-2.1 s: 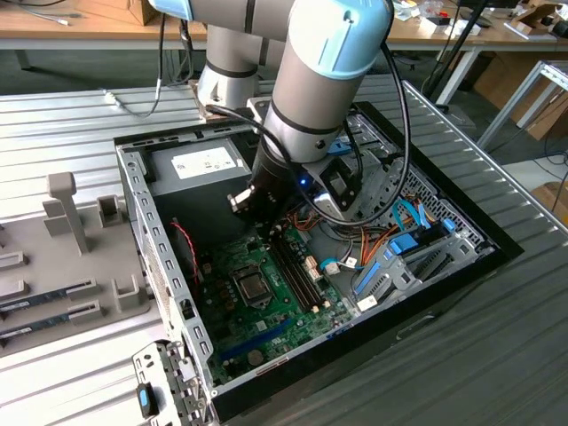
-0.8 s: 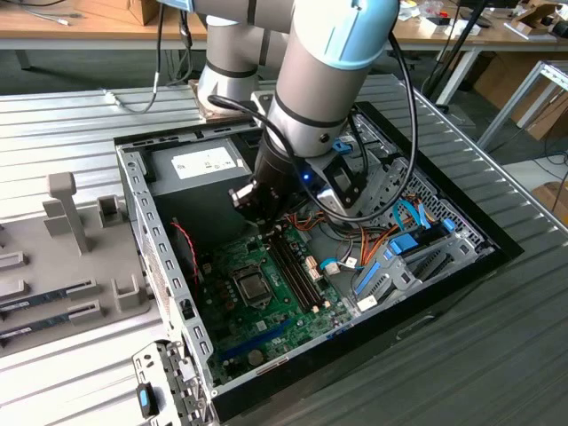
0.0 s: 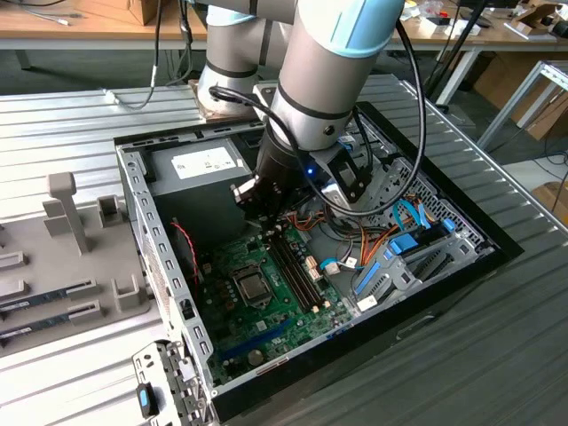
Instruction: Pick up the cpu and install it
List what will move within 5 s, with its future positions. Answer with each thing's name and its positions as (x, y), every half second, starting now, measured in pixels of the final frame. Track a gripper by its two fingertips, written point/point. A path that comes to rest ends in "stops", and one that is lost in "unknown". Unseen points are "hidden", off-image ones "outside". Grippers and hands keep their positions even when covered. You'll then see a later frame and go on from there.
gripper: (267, 224)/(266, 224) (269, 227)/(269, 227) (273, 235)/(273, 235) (277, 244)/(277, 244) (280, 262)/(280, 262) (274, 255)/(274, 255) (272, 251)/(271, 251) (271, 249)/(270, 249) (270, 248)/(269, 249) (270, 248)/(269, 248) (271, 244)/(271, 244)

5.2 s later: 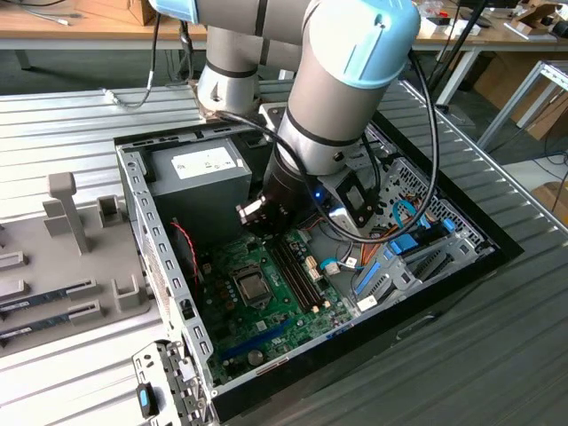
gripper: (272, 240)/(272, 240) (275, 235)/(274, 235) (273, 226)/(272, 226) (268, 223)/(268, 223) (264, 225)/(263, 225) (262, 229)/(261, 230) (265, 238)/(264, 238) (264, 242)/(264, 242) (264, 246)/(264, 246) (267, 252)/(267, 252) (267, 255)/(267, 255)

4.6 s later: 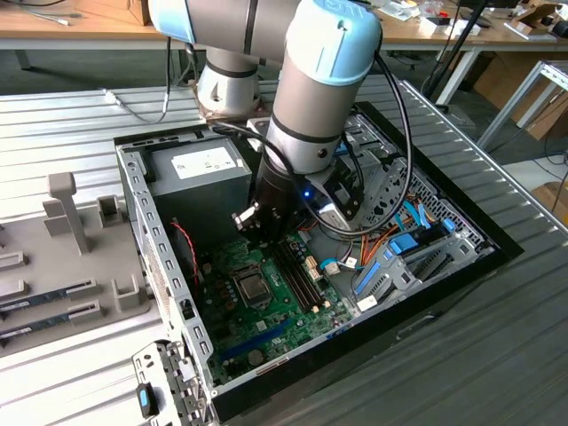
metal CPU socket lever: (262, 254) (262, 254) (262, 256) (262, 258) (263, 261) (263, 264) (264, 266) (264, 269) (265, 271) stops
gripper: (267, 252)/(267, 252) (268, 256)/(267, 256) (269, 259)/(269, 260) (270, 263)/(270, 263) (270, 267)/(270, 267) (271, 271)/(271, 271) (272, 275)/(271, 275) (273, 279)/(272, 279) (274, 284)/(274, 284) (276, 287)/(275, 287) (277, 290)/(276, 290)

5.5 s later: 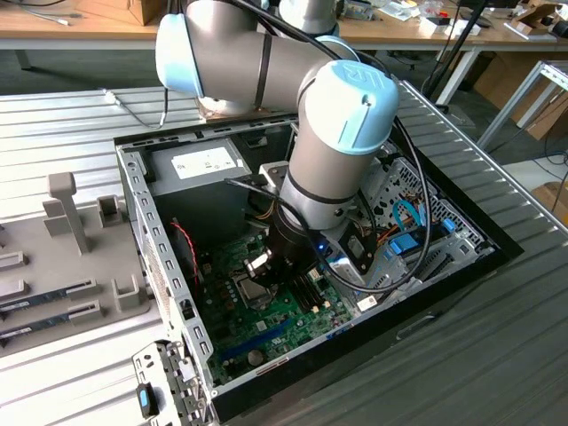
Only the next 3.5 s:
gripper: (278, 292)/(278, 292) (281, 292)/(281, 292) (285, 291)/(285, 292) (286, 292)/(286, 292) (287, 290)/(287, 290) (289, 285)/(289, 285) (294, 274)/(293, 274) (295, 270)/(295, 271)

